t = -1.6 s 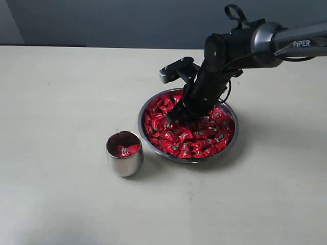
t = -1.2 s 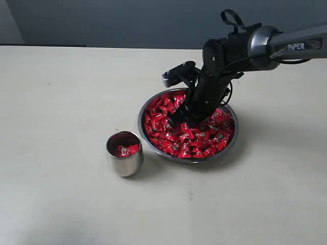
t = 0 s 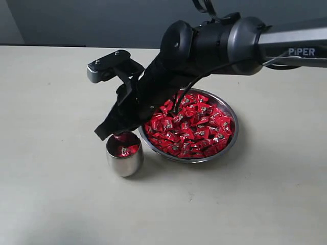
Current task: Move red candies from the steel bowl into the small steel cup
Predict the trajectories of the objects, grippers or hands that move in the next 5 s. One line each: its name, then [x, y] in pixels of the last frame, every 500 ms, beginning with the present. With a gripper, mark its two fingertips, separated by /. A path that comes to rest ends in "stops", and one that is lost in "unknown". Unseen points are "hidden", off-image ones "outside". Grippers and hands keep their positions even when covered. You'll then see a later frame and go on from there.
red wrapped candy: [121, 135] [123, 139] [126, 142] stops
red wrapped candy: [201, 121] [201, 121] [201, 121] [201, 121] [200, 123] [200, 122] [200, 120] [199, 120] [197, 123] [199, 113] [192, 95]
robot's right gripper: [110, 131]/[110, 131] [105, 137]/[117, 127] [149, 78]/[161, 71] [187, 93]/[199, 88] [198, 119]/[209, 114] [201, 125]/[212, 120] [201, 111]/[212, 106] [202, 125]/[214, 120] [207, 126]/[208, 125] [207, 115]/[207, 115] [194, 99]/[195, 99]

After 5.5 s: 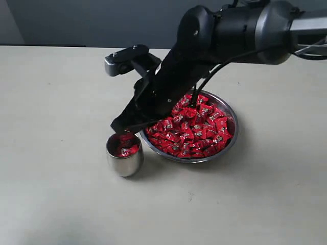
red wrapped candy: [128, 134] [127, 142] [126, 150] stops
red wrapped candy: [178, 118] [178, 118] [178, 118] [178, 118] [178, 118] [178, 119] [177, 120] [178, 116] [180, 109] [158, 95] [131, 131]
robot's right gripper: [130, 130]/[130, 130] [121, 147]/[121, 147] [116, 153]/[127, 143] [126, 132]/[137, 121] [187, 96]/[195, 89] [187, 110]/[198, 104] [182, 119]/[193, 112] [185, 116]/[191, 113] [189, 104]/[189, 104] [160, 90]/[160, 90] [123, 122]/[123, 122]

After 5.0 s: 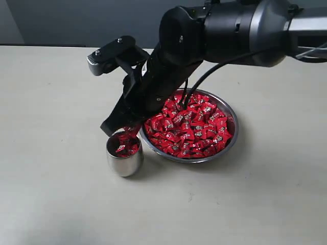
red wrapped candy: [131, 131] [128, 139] [125, 146] [122, 152] [119, 150] stops
robot's right gripper: [123, 122]/[123, 122] [121, 146]/[121, 146] [121, 151]/[121, 151] [115, 154]/[125, 144] [113, 145]/[123, 135] [116, 144]/[126, 133] [115, 149]/[128, 135] [117, 149]/[132, 132] [115, 155]/[131, 139] [124, 136]/[140, 120] [190, 93]/[208, 82]

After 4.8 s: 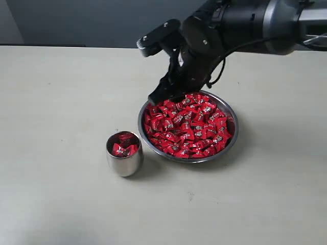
red wrapped candy: [197, 117] [197, 117] [197, 117] [196, 118] [193, 116] [184, 106] [175, 95] [125, 138] [125, 143] [124, 147] [123, 147]
robot's right gripper: [170, 100]/[187, 87] [194, 100]/[210, 91] [189, 112]/[206, 105] [189, 118]/[205, 111] [195, 117]/[198, 115] [197, 109]/[198, 109] [177, 94]/[177, 93] [123, 131]/[124, 131] [122, 136]/[123, 136] [120, 144]/[125, 140] [116, 147]/[129, 137]

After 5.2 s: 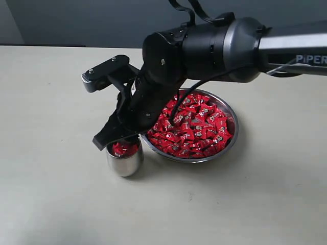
small steel cup: [125, 154] [125, 154] [125, 153] [129, 152] stops
red wrapped candy: [119, 150] [119, 150] [119, 150] [122, 150] hidden [123, 148] stops
red wrapped candy: [123, 146] [125, 144] [125, 149] [129, 149] [132, 146] [131, 146] stops
robot's right gripper: [115, 143]/[128, 133] [118, 139]/[130, 128] [120, 146]/[133, 135] [121, 147]/[133, 136] [117, 150]/[136, 133] [115, 145]/[134, 128] [119, 146]/[137, 128] [118, 149]/[137, 132] [123, 144]/[142, 127] stops

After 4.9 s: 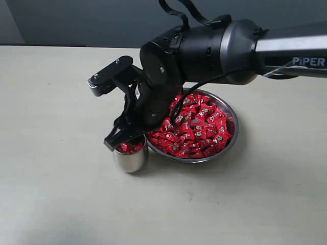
robot's right gripper: [124, 143]/[143, 126] [125, 141]/[143, 125] [124, 139]/[145, 121] [123, 140]/[144, 121] [124, 141]/[144, 122] [121, 139]/[142, 121] [120, 149]/[142, 132] [172, 88]/[194, 73] [183, 134]/[206, 122] [187, 147]/[209, 134] [187, 151]/[207, 138]

